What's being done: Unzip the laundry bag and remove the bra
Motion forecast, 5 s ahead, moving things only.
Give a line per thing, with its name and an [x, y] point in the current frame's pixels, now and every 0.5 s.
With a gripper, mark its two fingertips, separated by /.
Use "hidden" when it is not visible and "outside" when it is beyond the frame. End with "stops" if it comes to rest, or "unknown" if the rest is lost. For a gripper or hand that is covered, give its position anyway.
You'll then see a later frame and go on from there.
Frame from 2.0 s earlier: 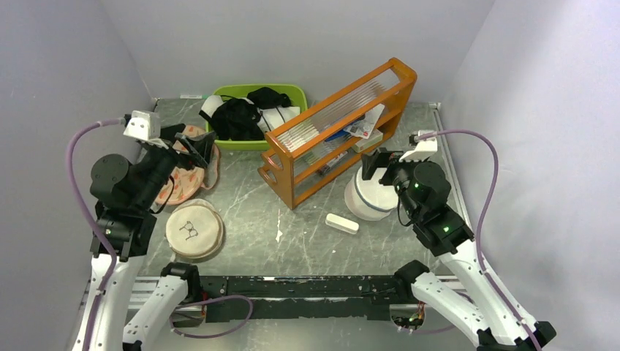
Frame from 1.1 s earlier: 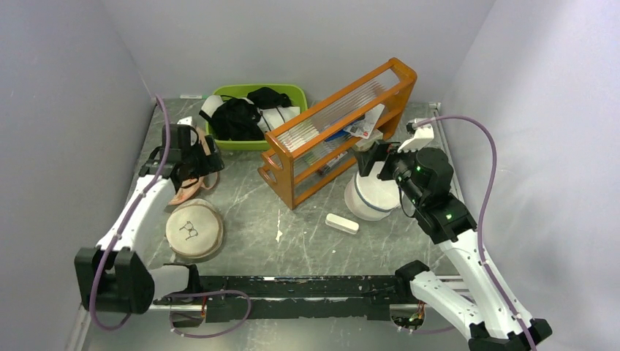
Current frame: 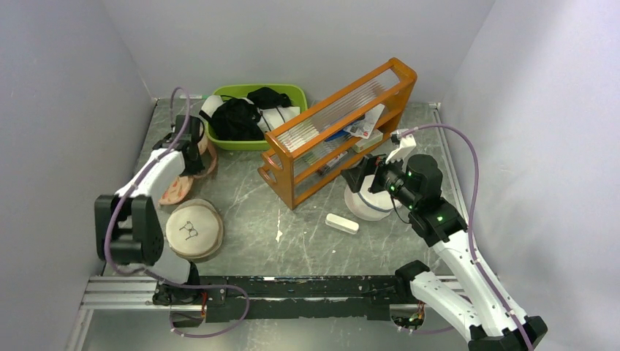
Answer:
peach patterned laundry bag: [186, 168] [192, 160] [231, 184] [230, 186] [235, 189] [237, 195] [244, 204] [251, 211] [250, 211] [250, 211] [258, 211]
robot's left gripper: [190, 174]/[191, 173] [198, 147]/[198, 147] [219, 178]/[219, 178] [221, 181]/[221, 181] [229, 184]/[229, 184] [227, 192]/[227, 192] [240, 213]/[242, 211] [259, 219]/[272, 213] [246, 205]/[266, 199] stops
robot's right gripper: [342, 170]/[367, 165] [336, 176]/[359, 169] [315, 197]/[332, 188] [284, 223]/[300, 210] [242, 238]/[262, 221] [237, 242]/[261, 225] [256, 246]/[279, 230] [263, 250]/[286, 236] [263, 249]/[284, 240] [258, 247]/[272, 242] [265, 242]/[267, 241]

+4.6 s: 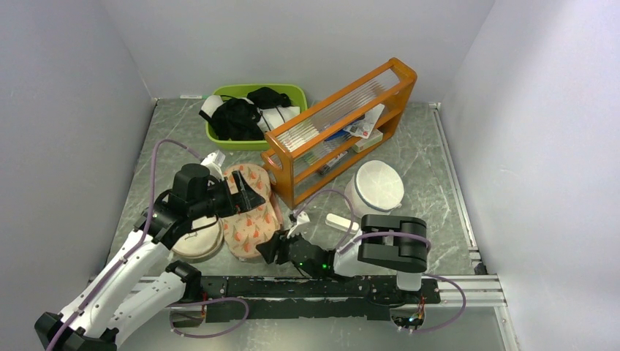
peach patterned laundry bag: [250, 211] [262, 210] [272, 210] [277, 212] stops
robot's left gripper: [244, 205]/[264, 200] [248, 202]/[268, 200] [262, 207]/[279, 212] [290, 240]/[303, 260] [293, 248]/[301, 265] [300, 247]/[301, 249] [291, 236]/[292, 237] [288, 234]/[289, 235] [290, 237]/[291, 237] stops
robot's right gripper: [257, 245]/[268, 242] [273, 239]/[274, 239] [301, 230]/[302, 229] [315, 227]/[316, 227] [317, 226]/[318, 226] [316, 225]/[317, 225] [314, 221]/[328, 214] [294, 246]/[307, 223] [299, 251]/[307, 228] [290, 255]/[290, 242] [288, 249]/[288, 235]

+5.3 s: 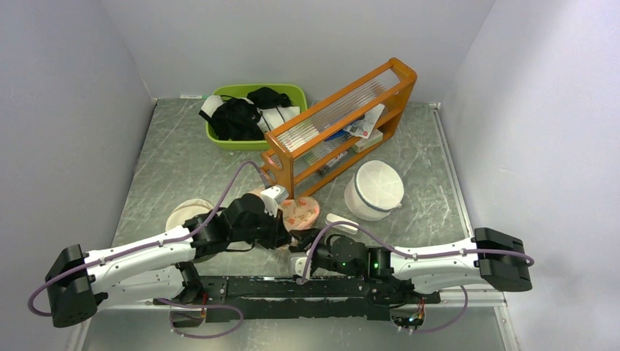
peach patterned laundry bag: [277, 213] [277, 214] [278, 215] [278, 216] [279, 217] [279, 218] [279, 219] [276, 219] [269, 218] [264, 221] [262, 226]
robot's right gripper: [289, 245]/[290, 232] [292, 240]/[294, 229] [295, 240]/[298, 227] [297, 238]/[299, 228] [298, 236]/[299, 232] [297, 238]/[298, 234] [297, 236]/[297, 235] [295, 240]/[295, 239] [304, 240]/[305, 240] [311, 228]/[312, 228] [302, 237]/[303, 236]

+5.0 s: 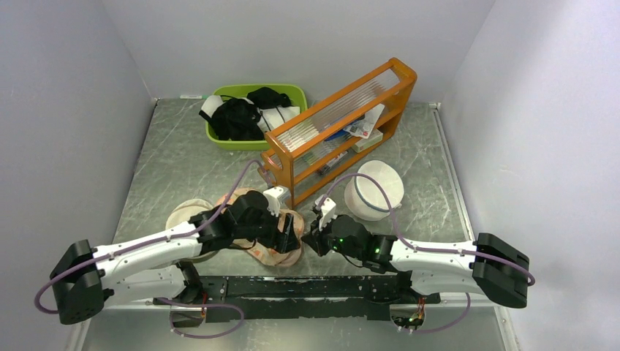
peach patterned laundry bag: [262, 227] [260, 228] [257, 228] [258, 229] [263, 232] [262, 236] [262, 237] [274, 238] [284, 241] [284, 247] [282, 248]
robot's left gripper: [282, 235]/[299, 245] [290, 243]/[290, 243] [288, 244]/[288, 244] [287, 244]/[287, 244] [284, 244]/[293, 249] [289, 241]/[295, 245] [291, 241]/[291, 241] [292, 241]/[292, 241] [298, 253]/[298, 253] [291, 244]/[304, 255] [296, 248]/[301, 251]

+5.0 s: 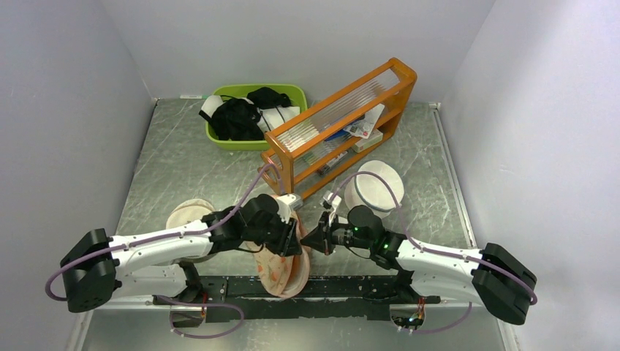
peach patterned laundry bag: [282, 248] [280, 249] [293, 255] [317, 253] [324, 246] [317, 238] [299, 235] [297, 238] [297, 244] [295, 248] [290, 242]
robot's left gripper: [296, 248]/[301, 252] [292, 246]/[292, 246] [304, 244]/[304, 244] [331, 240]/[331, 240] [333, 235]/[333, 235] [323, 231]/[323, 231] [292, 237]/[292, 237] [281, 224]/[281, 224] [287, 227]/[304, 245] [308, 234]/[321, 246] [292, 230]/[292, 230]
robot's right gripper: [301, 241]/[301, 241] [297, 232]/[297, 231] [297, 237]/[297, 236] [323, 231]/[324, 230] [324, 224]/[324, 224] [320, 220]/[320, 219] [307, 221]/[307, 221] [321, 215]/[322, 215] [315, 222]/[315, 221] [314, 222]/[314, 222] [320, 221]/[320, 221]

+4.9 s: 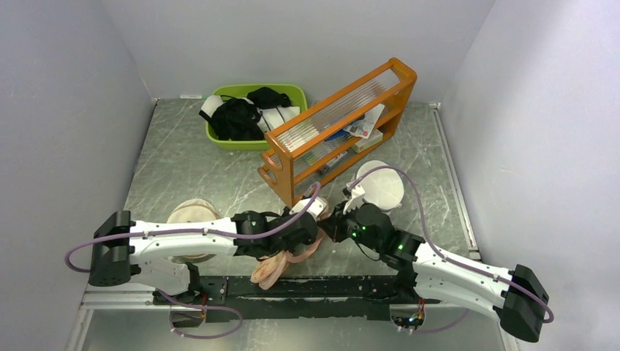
peach patterned laundry bag: [291, 243] [286, 236] [286, 237] [283, 244] [280, 244] [273, 243] [259, 240] [263, 246] [259, 247] [255, 243] [255, 239]
robot's left gripper: [295, 232]/[295, 232] [289, 214]/[289, 214] [289, 234]/[291, 244] [303, 227]/[314, 247] [307, 226]/[319, 239] [305, 236]/[305, 236] [285, 233]/[285, 233] [292, 240]/[306, 260] [303, 233]/[316, 248] [299, 233]/[299, 233] [292, 230]/[292, 230]
robot's right gripper: [319, 222]/[319, 221] [326, 216]/[327, 216] [322, 224]/[322, 223] [315, 228]/[316, 227] [315, 231]/[315, 230] [314, 234]/[315, 233] [317, 229]/[318, 228] [315, 231]/[316, 231] [313, 233]/[313, 232] [312, 231]/[312, 230] [310, 225]/[310, 225]

